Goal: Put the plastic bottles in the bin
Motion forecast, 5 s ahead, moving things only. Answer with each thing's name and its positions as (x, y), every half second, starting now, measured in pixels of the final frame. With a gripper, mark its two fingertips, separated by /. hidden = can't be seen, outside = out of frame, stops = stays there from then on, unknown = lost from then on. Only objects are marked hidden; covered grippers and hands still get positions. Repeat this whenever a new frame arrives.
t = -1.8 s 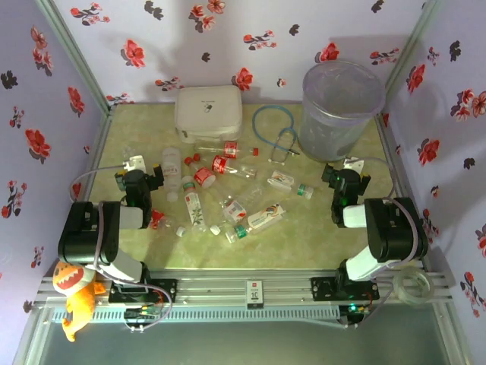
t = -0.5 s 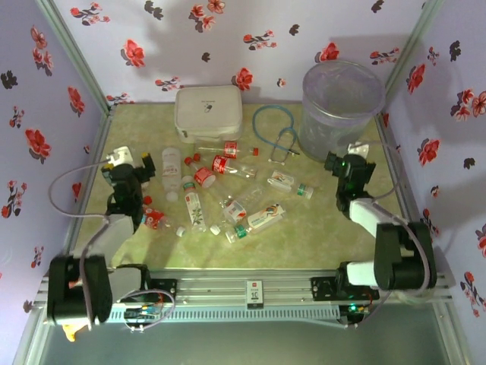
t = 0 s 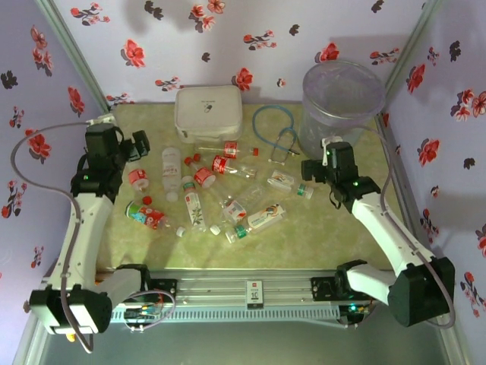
small clear bottle with green neck band: (289, 184) (289, 184) (289, 184) (289, 185) (289, 180) (291, 164) (304, 141) (323, 113) (343, 85) (343, 93) (342, 95)
robot's left gripper: (108, 145)/(138, 136) (133, 163)/(161, 158) (136, 165)/(164, 161) (136, 167)/(164, 163) (134, 167)/(163, 163) stops
robot's right gripper: (309, 164)/(337, 162) (281, 191)/(299, 176) (278, 193)/(292, 177) (278, 196)/(289, 183) (280, 193)/(288, 184) (281, 177)/(290, 167) (293, 123)/(309, 115) (332, 74)/(350, 73) (337, 81)/(353, 82) (334, 98)/(348, 98) (333, 100)/(347, 101)

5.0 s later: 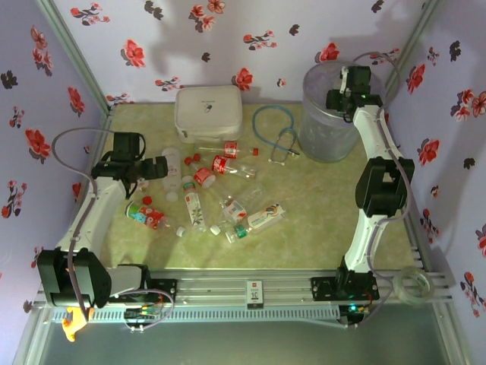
small clear bottle with green neck band: (342, 95) (342, 102) (341, 109) hidden hidden hidden hidden hidden hidden hidden hidden
robot's right gripper: (333, 100)/(347, 101) (329, 107)/(344, 108) (327, 108)/(345, 109) (330, 97)/(350, 98) (314, 81)/(340, 77) (269, 156)/(288, 143) (249, 192)/(257, 174) (252, 204)/(252, 184) (262, 221)/(262, 201) (263, 234)/(265, 214) (265, 240)/(268, 221)

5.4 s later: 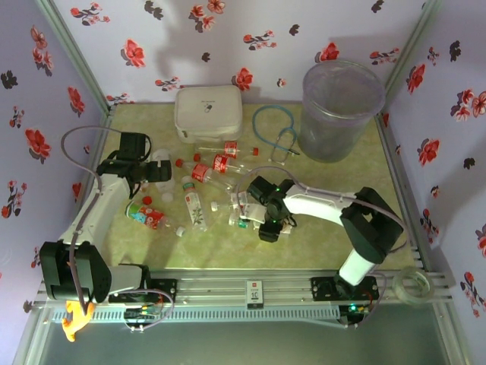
white-label bottle with green neck band: (260, 224) (271, 192) (313, 93) (345, 75) (343, 87) (340, 99) (335, 125) (333, 134) stops
red-label bottle with red cap: (137, 173) (137, 173) (137, 173) (137, 173) (137, 173) (137, 173) (137, 173) (137, 173) (136, 172) (136, 170) (162, 145)
robot's left gripper: (135, 171)/(164, 170) (137, 172)/(166, 170) (149, 172)/(176, 171) (171, 168)/(198, 169) (174, 169)/(201, 168) (175, 170)/(201, 168) (152, 172)/(178, 165) (120, 182)/(141, 171) (126, 182)/(142, 173) (131, 178)/(143, 171) (145, 148)/(157, 140)
robot's right gripper: (267, 236)/(269, 223) (272, 205)/(278, 191) (306, 105)/(323, 99) (337, 79)/(353, 78) (337, 97)/(351, 96) (333, 107)/(349, 106) (328, 107)/(353, 105) (332, 88)/(361, 85) (327, 104)/(358, 102) (319, 138)/(348, 138) (283, 149)/(306, 148)

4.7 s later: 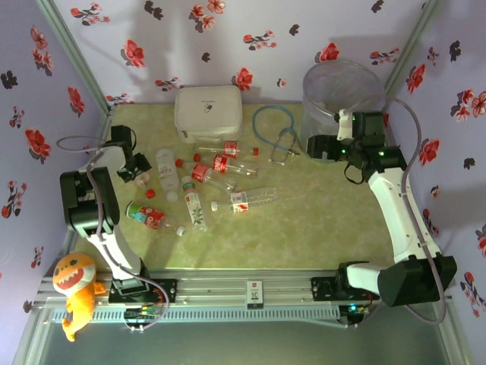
red-label bottle with red cap: (137, 169) (179, 129) (225, 137) (228, 134) (238, 130) (267, 118) (305, 98) (343, 79) (347, 89) (345, 103) (342, 110)
robot's left gripper: (132, 176)/(144, 169) (179, 135)/(189, 128) (229, 142)/(236, 134) (232, 139)/(238, 131) (236, 141)/(244, 127) (212, 133)/(224, 118) (197, 148)/(211, 133) (192, 151)/(206, 136) (191, 153)/(205, 138) (190, 154)/(205, 139) (176, 160)/(195, 145)
robot's right gripper: (312, 144)/(338, 145) (255, 154)/(274, 151) (225, 155)/(239, 155) (227, 153)/(238, 154) (230, 151)/(239, 153) (264, 133)/(276, 134) (330, 89)/(347, 89) (340, 98)/(356, 96) (341, 102)/(357, 100) (337, 101)/(362, 98) (336, 95)/(360, 93)

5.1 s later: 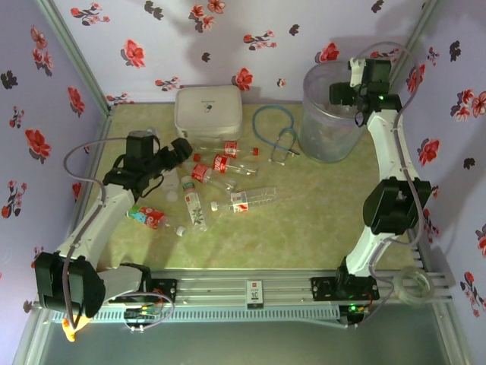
frosted white bottle: (168, 174) (168, 174) (168, 174) (166, 176) (165, 169) (181, 157) (225, 155) (248, 139) (271, 124) (296, 104) (333, 66)
robot's left gripper: (166, 161)/(187, 147) (146, 174)/(165, 164) (152, 164)/(170, 157) (157, 171)/(172, 165) (153, 157)/(166, 152) (180, 148)/(192, 141) (223, 146)/(233, 139) (230, 143)/(239, 135) (224, 140)/(239, 127) (192, 157)/(211, 145) (169, 184)/(192, 172)
robot's right gripper: (335, 91)/(360, 88) (311, 115)/(335, 113) (309, 152)/(332, 152) (308, 161)/(331, 163) (305, 162)/(326, 163) (262, 159)/(280, 159) (225, 166)/(240, 166) (221, 167)/(234, 169) (233, 163)/(246, 164) (288, 110)/(305, 109) (321, 79)/(340, 79)

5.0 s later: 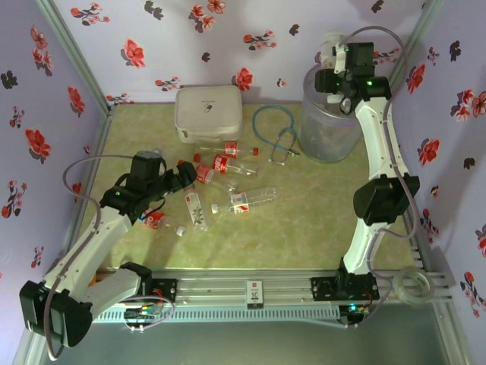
frosted white bottle: (333, 66) (333, 89) (332, 111) (330, 127) stops
bottle with colourful cartoon label: (153, 218) (153, 218) (153, 218) (153, 218) (153, 218) (153, 218) (153, 220) (152, 216) (150, 192) (178, 166) (206, 153)
robot's left gripper: (169, 184)/(192, 171) (167, 193)/(190, 180) (168, 190)/(190, 177) (168, 189)/(191, 176) (160, 196)/(184, 184) (131, 217)/(153, 195) (138, 228)/(151, 207) (143, 229)/(152, 212) (139, 208)/(145, 193) (175, 163)/(182, 152) (203, 152)/(209, 142)
robot's right gripper: (321, 79)/(340, 79) (328, 91)/(345, 90) (318, 112)/(340, 109) (322, 106)/(341, 104) (324, 94)/(346, 92) (323, 83)/(347, 81) (304, 107)/(327, 103) (292, 125)/(313, 122) (275, 137)/(294, 133) (217, 168)/(234, 162) (210, 167)/(225, 165)

